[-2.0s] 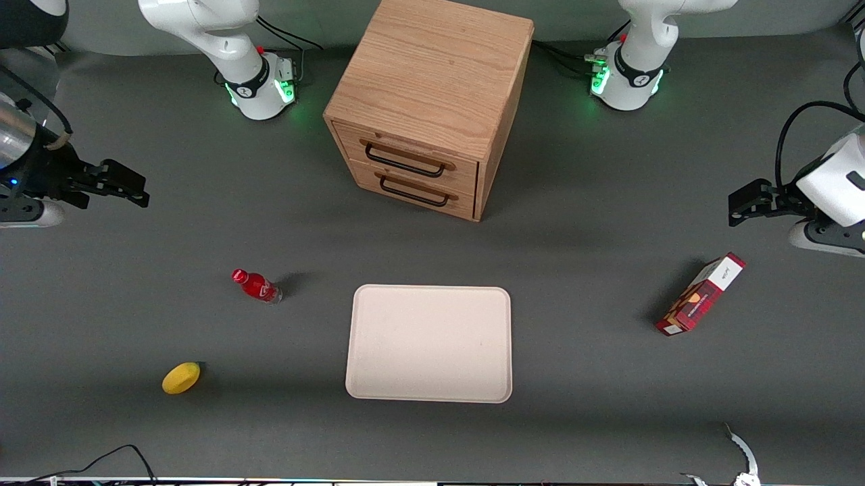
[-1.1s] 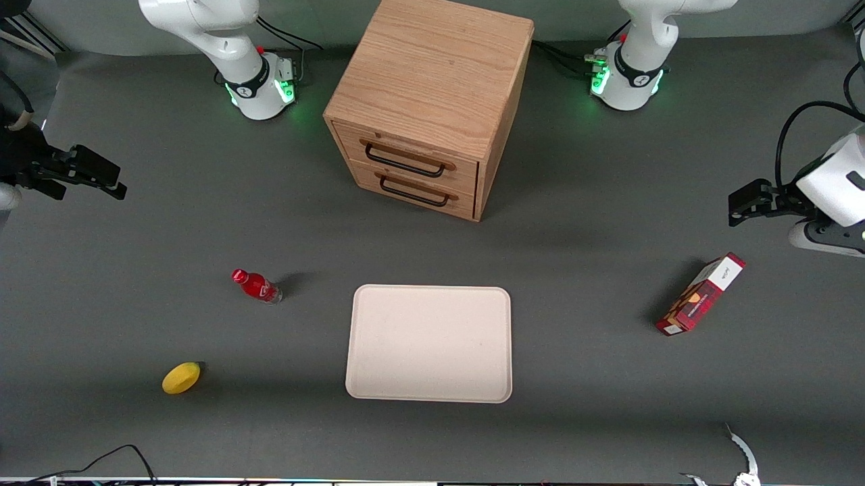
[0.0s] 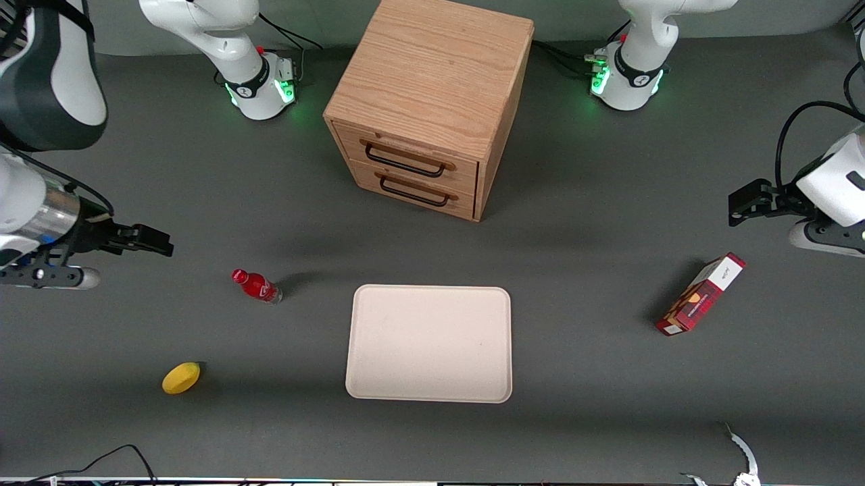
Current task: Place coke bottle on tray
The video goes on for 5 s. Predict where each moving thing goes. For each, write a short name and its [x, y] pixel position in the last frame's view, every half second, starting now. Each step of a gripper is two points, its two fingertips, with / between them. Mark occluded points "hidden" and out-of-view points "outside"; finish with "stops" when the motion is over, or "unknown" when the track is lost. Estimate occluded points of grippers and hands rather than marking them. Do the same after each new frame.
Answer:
red coke bottle: [258, 286] [258, 286] [258, 286] [258, 286] [258, 286] [258, 286] [257, 286] [250, 283] [225, 266] [186, 229] [180, 220]
gripper: [125, 250]/[171, 252] [181, 266]/[224, 264] [207, 269]/[249, 266] [211, 275]/[252, 270] [219, 283]/[258, 279] [223, 284]/[258, 280] [235, 283]/[252, 281] [235, 281]/[249, 279] [203, 263]/[218, 262] [158, 217]/[175, 217] [132, 203]/[151, 202]

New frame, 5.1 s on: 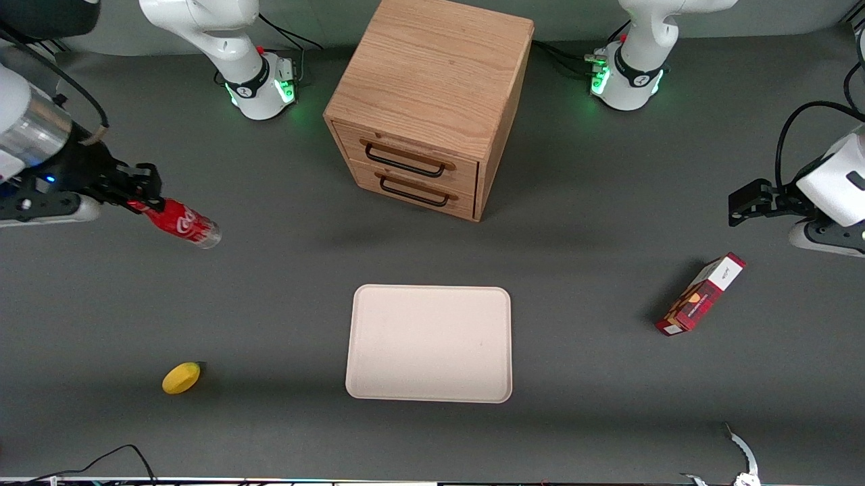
red coke bottle: [181, 221] [245, 276] [302, 325] [331, 347] [359, 368] [366, 374] stops
gripper: [144, 209]/[162, 207] [227, 259]/[244, 255] [277, 322]/[294, 317] [316, 356]/[332, 351] [341, 367]/[355, 362] [346, 365]/[360, 360] [344, 366]/[362, 360] [330, 369]/[371, 355] [306, 364]/[350, 351] [221, 341]/[270, 334] [123, 267]/[179, 265]

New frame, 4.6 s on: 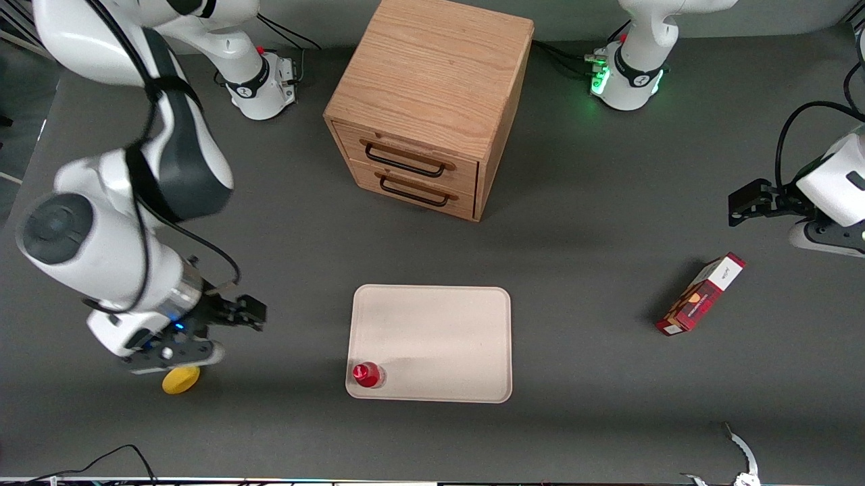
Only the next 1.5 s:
gripper: [210, 334]/[260, 327] [113, 257]/[170, 256] [67, 219]/[123, 222] [67, 220]/[122, 223]

